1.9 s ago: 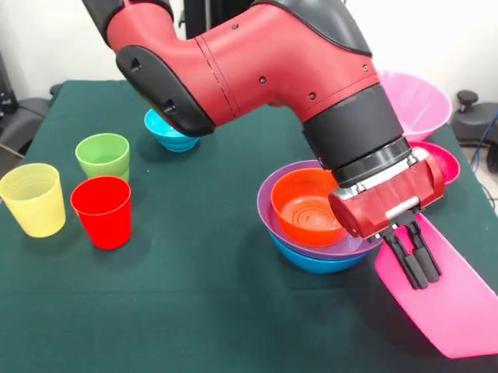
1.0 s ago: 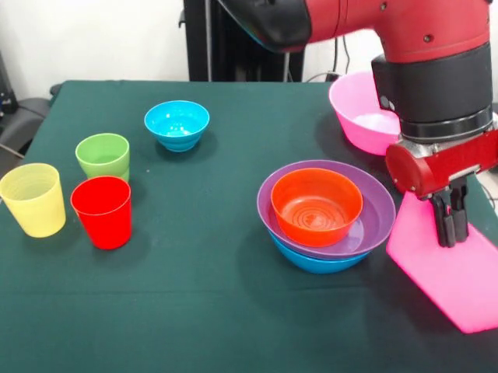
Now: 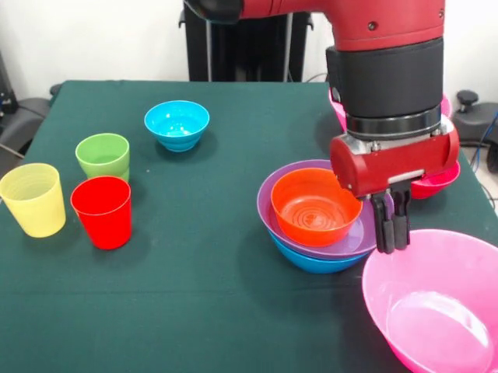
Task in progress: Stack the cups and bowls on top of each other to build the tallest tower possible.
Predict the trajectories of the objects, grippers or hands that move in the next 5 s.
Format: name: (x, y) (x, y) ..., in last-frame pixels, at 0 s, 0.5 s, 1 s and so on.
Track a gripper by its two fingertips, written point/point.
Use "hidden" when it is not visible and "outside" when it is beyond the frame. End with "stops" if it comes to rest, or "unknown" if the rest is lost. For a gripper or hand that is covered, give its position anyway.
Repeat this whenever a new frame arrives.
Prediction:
gripper: (402, 250)/(402, 250) (409, 196)/(409, 196) (442, 140)/(442, 140) (455, 126)/(455, 126) (442, 145)/(442, 145) (428, 177)/(428, 177) (397, 211)/(397, 211) (388, 234)/(388, 234) (381, 242)/(381, 242) (404, 239)/(352, 246) (403, 232)/(349, 239)

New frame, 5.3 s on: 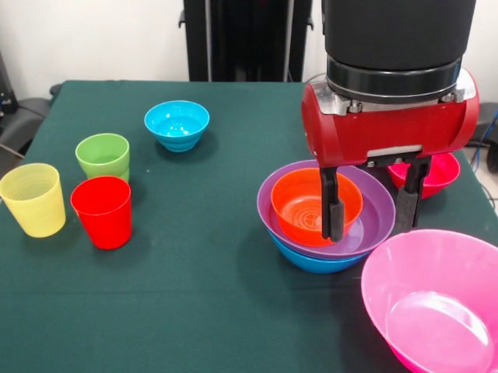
gripper: (403, 230)/(349, 237) (403, 247)/(350, 253) (418, 279)/(365, 286) (432, 290)/(380, 300) (441, 305)/(388, 314) (437, 323)/(383, 333) (376, 305)/(326, 314) (356, 302)/(306, 311) (356, 303)/(306, 312) (360, 305)/(311, 315) (392, 303)/(344, 313)

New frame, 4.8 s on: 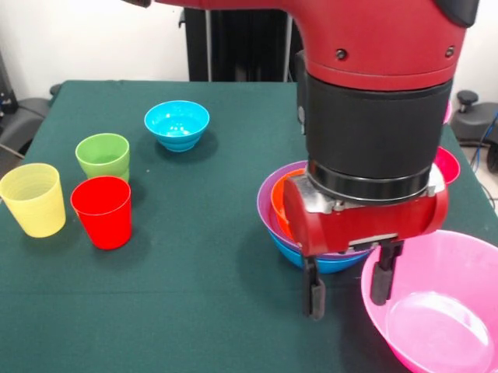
gripper: (376, 304)/(327, 314) (406, 301)/(358, 312) (407, 301)/(359, 312) (396, 304)/(348, 315) (382, 323)/(336, 334) (354, 331)/(314, 339) (353, 315)/(317, 323) outside outside (417, 314)/(376, 325) (406, 296)/(368, 306)

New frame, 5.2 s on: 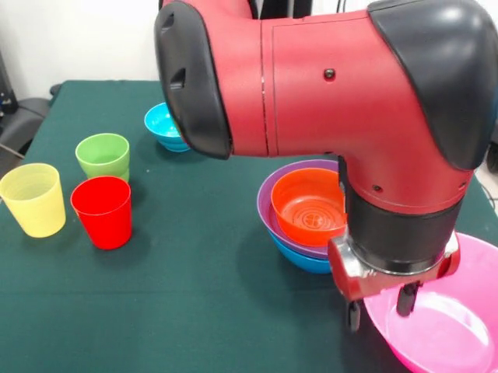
large pink bowl: (444, 306) (444, 306) (444, 306) (435, 299) (443, 303) (454, 310) (460, 312) (474, 313) (487, 264) (487, 192) (426, 165)
gripper: (405, 313)/(366, 323) (402, 342)/(362, 352) (394, 329)/(358, 338) (377, 315)/(344, 323) (378, 317)/(348, 324) (385, 322)/(385, 322) (388, 323)/(388, 323) (406, 318)/(406, 318) (490, 280)/(490, 280) outside (359, 150)/(359, 150)

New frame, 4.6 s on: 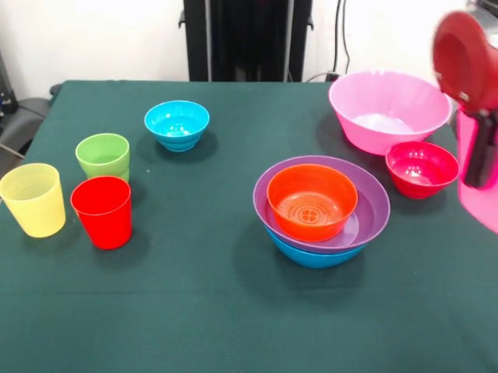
large pink bowl: (486, 177) (411, 162) (389, 162) (384, 160) (399, 151) (371, 143) (327, 113) (320, 99) (335, 100) (343, 114) (327, 131)
gripper: (496, 181)/(496, 181) (314, 149)/(314, 149) (213, 153)/(213, 153) (301, 144)/(301, 144) (317, 144)/(317, 144) (287, 140)/(287, 140) (240, 98)/(240, 98) (223, 84)/(223, 84) (254, 92)/(254, 92) (264, 117)/(264, 117) (249, 139)/(249, 139)

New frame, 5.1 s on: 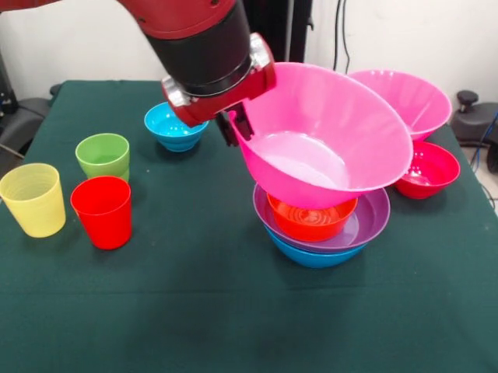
large pink bowl: (321, 134) (321, 129) (349, 131) (362, 138) (358, 144) (341, 141) (343, 143) (343, 149) (324, 161) (304, 182) (319, 190)
gripper: (245, 140)/(245, 140) (245, 137)/(245, 137) (273, 138)/(273, 138) (292, 150)/(292, 150) (290, 163)/(290, 163) (286, 169)/(286, 169) (288, 170)/(288, 170) (295, 174)/(295, 174) (272, 181)/(272, 181) (243, 201)/(243, 201) (257, 210)/(257, 210)

